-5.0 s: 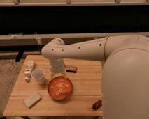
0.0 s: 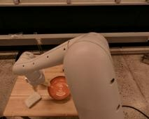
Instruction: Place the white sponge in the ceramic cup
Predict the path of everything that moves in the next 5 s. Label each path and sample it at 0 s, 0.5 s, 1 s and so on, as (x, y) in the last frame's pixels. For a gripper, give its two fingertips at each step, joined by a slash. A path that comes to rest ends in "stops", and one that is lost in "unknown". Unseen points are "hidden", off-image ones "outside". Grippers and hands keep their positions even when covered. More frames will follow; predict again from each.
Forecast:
robot's right gripper: (36, 90)/(50, 84) (34, 92)/(48, 85) (32, 94)/(46, 87) (32, 95)/(45, 87) (32, 96)/(45, 88) (31, 96)/(45, 88) (31, 96)/(44, 88) (31, 95)/(44, 87) (30, 95)/(43, 87) stops

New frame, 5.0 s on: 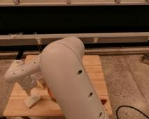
robot's right gripper: (30, 95)/(43, 87) (30, 94)/(42, 86) (29, 94)/(42, 86) (29, 94)/(42, 86) (29, 94)/(42, 86) (29, 95)/(42, 86) (29, 95)/(42, 87) (29, 96)/(41, 87) (29, 97)/(41, 88) (29, 98)/(41, 89) (29, 98)/(41, 89)

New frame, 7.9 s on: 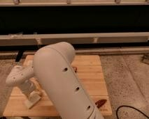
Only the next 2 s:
robot's right gripper: (29, 99)/(41, 90) (28, 99)/(41, 90) (31, 99)/(40, 92) (34, 95)/(35, 95) (35, 95)/(36, 95)

